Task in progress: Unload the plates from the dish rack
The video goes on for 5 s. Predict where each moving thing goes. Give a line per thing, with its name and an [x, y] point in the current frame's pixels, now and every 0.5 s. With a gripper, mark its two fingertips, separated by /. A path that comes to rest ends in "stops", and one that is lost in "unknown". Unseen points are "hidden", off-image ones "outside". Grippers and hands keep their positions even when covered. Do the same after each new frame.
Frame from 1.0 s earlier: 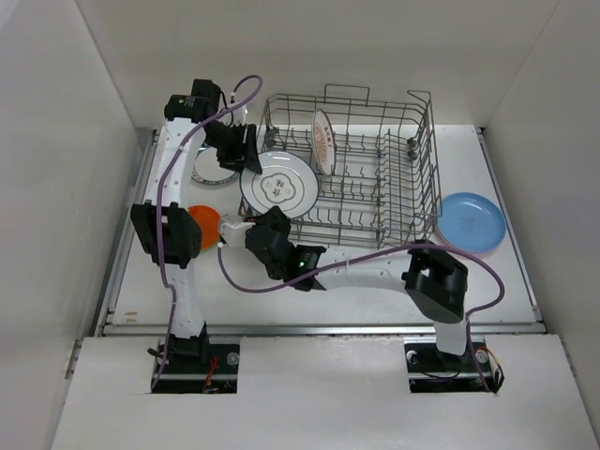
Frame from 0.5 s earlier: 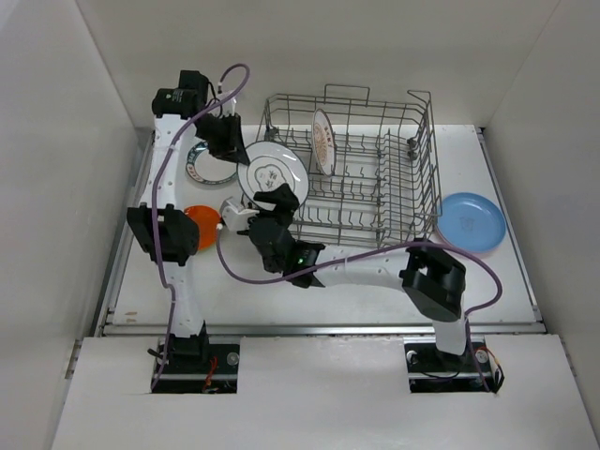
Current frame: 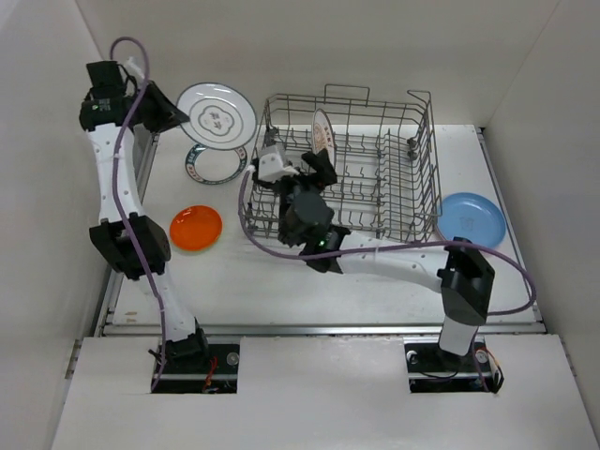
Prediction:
white plate with dark rim and center emblem: [217, 116] [207, 145] [210, 156] [215, 159] stops
white plate with orange sunburst: [323, 142] [323, 142] hidden [323, 142] hidden [322, 138] [278, 182] [268, 190] [264, 178] [248, 153] [220, 119]
robot's left gripper: [188, 119]/[190, 117] [182, 150]/[184, 148] [185, 177]/[195, 164] [178, 182]/[196, 164] [167, 156]/[191, 139] [186, 150]/[209, 136] [223, 154]/[249, 146] [250, 180]/[253, 179] [247, 165]/[249, 165] [235, 144]/[237, 143] [203, 115]/[205, 114]
robot's right gripper: [290, 159]/[322, 147] [311, 113]/[348, 107] [298, 143]/[323, 138] [315, 147]/[315, 147] [318, 144]/[318, 144] [317, 143]/[317, 143] [268, 215]/[268, 214] [263, 215]/[263, 214] [262, 210]/[280, 190] [265, 176]/[296, 158] [300, 136]/[332, 129]

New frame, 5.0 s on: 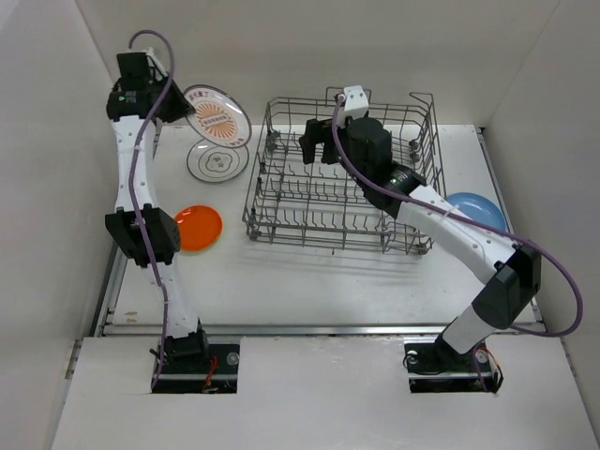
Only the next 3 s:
white plate with orange sunburst: [217, 116] [206, 144] [213, 161] [217, 157] stops
robot's left gripper: [191, 111]/[193, 109] [185, 146]/[186, 145] [184, 176]/[203, 156] [191, 168]/[218, 157] [103, 146]/[144, 133] [108, 171]/[148, 159] [102, 171]/[143, 157]
robot's right gripper: [301, 138]/[333, 130] [298, 137]/[329, 132] [298, 132]/[330, 128] [316, 137]/[348, 134] [477, 132]/[514, 157] [501, 151]/[542, 176] [518, 164]/[559, 191]

